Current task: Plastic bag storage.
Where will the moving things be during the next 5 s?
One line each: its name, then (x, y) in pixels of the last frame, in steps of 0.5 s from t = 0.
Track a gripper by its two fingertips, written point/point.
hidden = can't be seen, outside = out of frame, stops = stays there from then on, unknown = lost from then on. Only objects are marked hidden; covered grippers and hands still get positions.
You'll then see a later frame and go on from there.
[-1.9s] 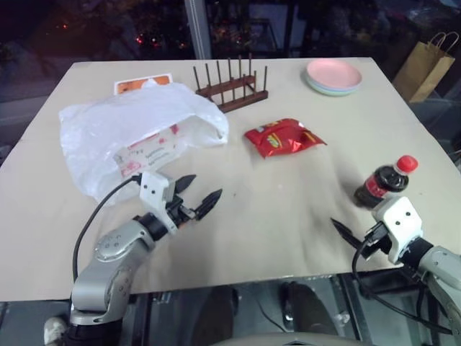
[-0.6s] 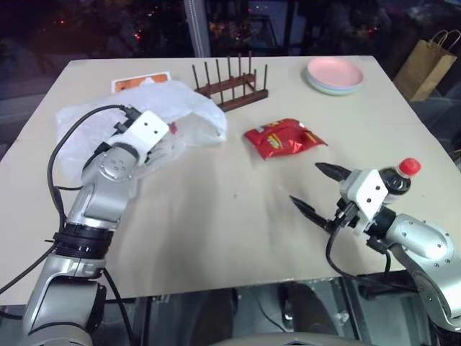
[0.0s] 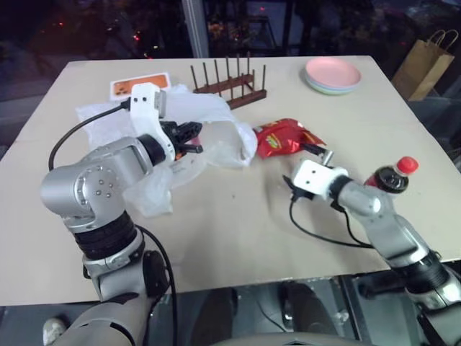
white plastic bag: (164, 143) (158, 144) (158, 144) (158, 143) (167, 152) (167, 152) (167, 149) (173, 151) (179, 146) (193, 147) (203, 146)
red snack bag: (283, 138) (282, 136) (253, 133) (210, 125) (199, 108) (224, 83) (207, 141) (215, 146) (200, 148) (208, 146) (210, 148)
cola bottle: (384, 185) (382, 185) (381, 184) (380, 183) (378, 182) (380, 183) (379, 182) (376, 180) (375, 180) (379, 182) (380, 182)
left gripper: (200, 125)/(202, 128) (182, 122)/(185, 125) (200, 114)/(203, 117) (205, 102)/(207, 105) (189, 112)/(190, 115) (196, 104)/(197, 106) (197, 94)/(199, 97) (197, 122)/(198, 124) (218, 111)/(219, 113) (219, 112)/(220, 114) (232, 107)/(234, 109)
right gripper: (282, 175)/(300, 145) (276, 136)/(281, 132) (262, 133)/(265, 130) (236, 123)/(236, 120) (228, 115)/(229, 111) (237, 97)/(239, 94) (220, 138)/(222, 134) (227, 143)/(228, 141) (189, 144)/(191, 141) (201, 159)/(214, 124) (243, 163)/(257, 127)

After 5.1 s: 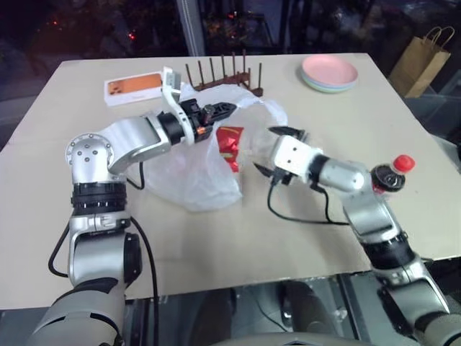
white plastic bag: (205, 146) (200, 146) (205, 147) (212, 147) (212, 146) (204, 146) (201, 145) (199, 145) (197, 145) stops
red snack bag: (210, 149) (201, 146) (203, 145) (209, 143) (209, 142) (206, 141) (203, 140) (200, 139) stops
cola bottle: (380, 182) (383, 184) (386, 186) (385, 186) (360, 173) (301, 143) (247, 132) (223, 134) (202, 136) (203, 138) (203, 140)
left gripper: (236, 105)/(237, 107) (222, 100)/(223, 102) (227, 107)/(228, 109) (243, 111)/(244, 113) (244, 111)/(246, 113) (240, 104)/(241, 106) (233, 96)/(234, 98) (229, 98)/(230, 100) (223, 98)/(225, 100) (217, 99)/(219, 102) (211, 101)/(214, 103)
right gripper: (253, 163)/(267, 128) (205, 159)/(220, 123) (249, 158)/(272, 131) (337, 154)/(368, 146) (347, 160)/(375, 154) (287, 143)/(309, 135) (234, 136)/(251, 127) (214, 137)/(229, 126) (196, 138)/(212, 124) (228, 127)/(241, 115) (260, 115)/(269, 106)

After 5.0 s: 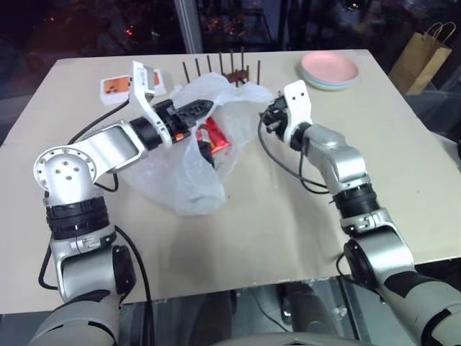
white plastic bag: (194, 144) (191, 145) (185, 146) (185, 146) (188, 136) (190, 135) (189, 143) (186, 143) (186, 139) (190, 130) (189, 109)
left gripper: (211, 101)/(214, 103) (190, 124)/(195, 125) (197, 220)/(212, 240) (192, 221)/(218, 226) (187, 165)/(196, 168) (179, 158)/(185, 162) (184, 212)/(199, 222) (182, 209)/(212, 217) (192, 192)/(202, 192) (159, 154)/(158, 128) (123, 54)/(126, 51)
right gripper: (260, 115)/(269, 106) (264, 121)/(274, 112) (262, 130)/(286, 118) (261, 117)/(274, 109) (265, 114)/(271, 110) (267, 109)/(270, 107) (266, 107)/(269, 105) (265, 109)/(268, 107) (264, 111)/(267, 109) (266, 99)/(268, 97) (271, 71)/(273, 68)

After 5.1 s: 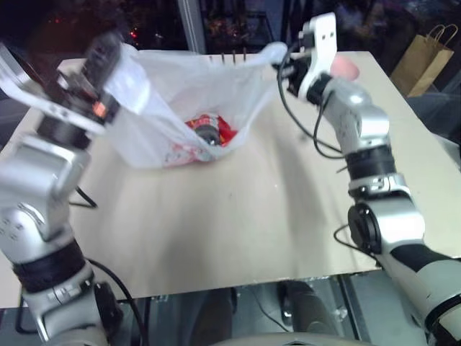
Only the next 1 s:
white plastic bag: (189, 105) (212, 50) (259, 115)
red snack bag: (205, 134) (238, 90) (262, 126)
cola bottle: (207, 132) (252, 83) (279, 125)
left gripper: (115, 34)/(120, 35) outside (189, 68)/(192, 71)
right gripper: (272, 65)/(274, 63) outside (339, 89)/(342, 86)

